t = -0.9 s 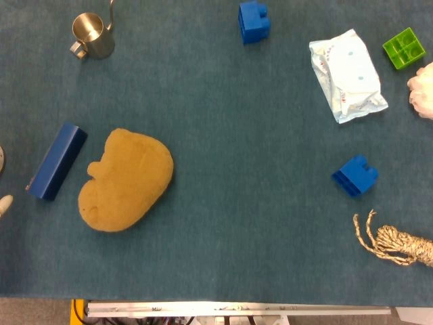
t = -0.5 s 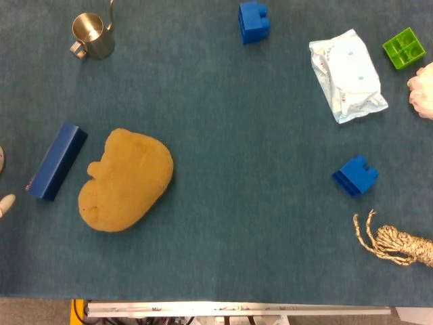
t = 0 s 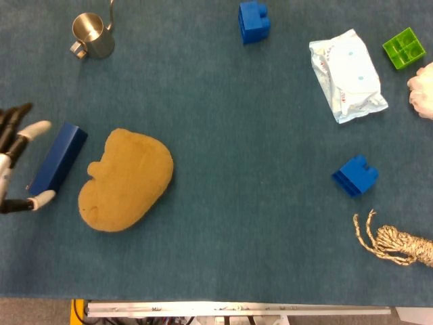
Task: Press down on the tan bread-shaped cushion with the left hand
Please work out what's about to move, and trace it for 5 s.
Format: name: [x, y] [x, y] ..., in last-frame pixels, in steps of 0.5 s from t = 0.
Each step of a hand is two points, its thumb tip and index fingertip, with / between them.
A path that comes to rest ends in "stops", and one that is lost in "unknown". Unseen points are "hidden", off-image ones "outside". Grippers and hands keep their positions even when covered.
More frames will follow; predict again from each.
left robot hand: [53, 193]/[49, 125] [118, 200]/[123, 135] [169, 203]/[181, 144] [194, 201]/[204, 151] [197, 199]/[201, 154] [181, 187]/[177, 144] [194, 192]/[191, 146] [187, 203]/[185, 157] [176, 179]/[168, 133] [173, 171]/[164, 123] [137, 159]/[123, 104]

